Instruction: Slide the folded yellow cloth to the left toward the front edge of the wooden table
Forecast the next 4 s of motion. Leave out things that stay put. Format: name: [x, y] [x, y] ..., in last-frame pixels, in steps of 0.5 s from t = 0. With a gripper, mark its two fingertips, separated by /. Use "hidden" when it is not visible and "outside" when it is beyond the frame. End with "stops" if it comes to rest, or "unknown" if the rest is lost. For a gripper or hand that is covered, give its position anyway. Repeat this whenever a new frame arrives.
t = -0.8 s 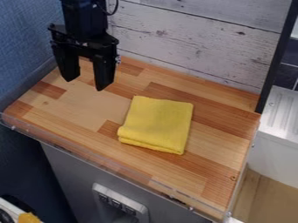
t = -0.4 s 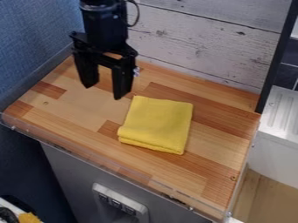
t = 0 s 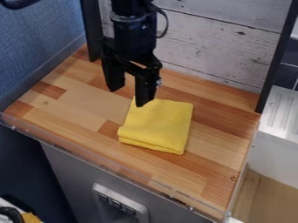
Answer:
folded yellow cloth: [157, 124] [157, 124] [157, 124] [157, 124] [157, 124] [155, 124] [148, 126] [138, 129] [130, 132]
black robot gripper: [115, 90]/[140, 106] [128, 91]/[146, 104] [141, 92]/[151, 101] [150, 101]/[154, 104] [155, 118]/[158, 121] [158, 128]/[161, 131] [152, 130]/[155, 132] [142, 125]/[154, 130] [140, 112]/[166, 122]

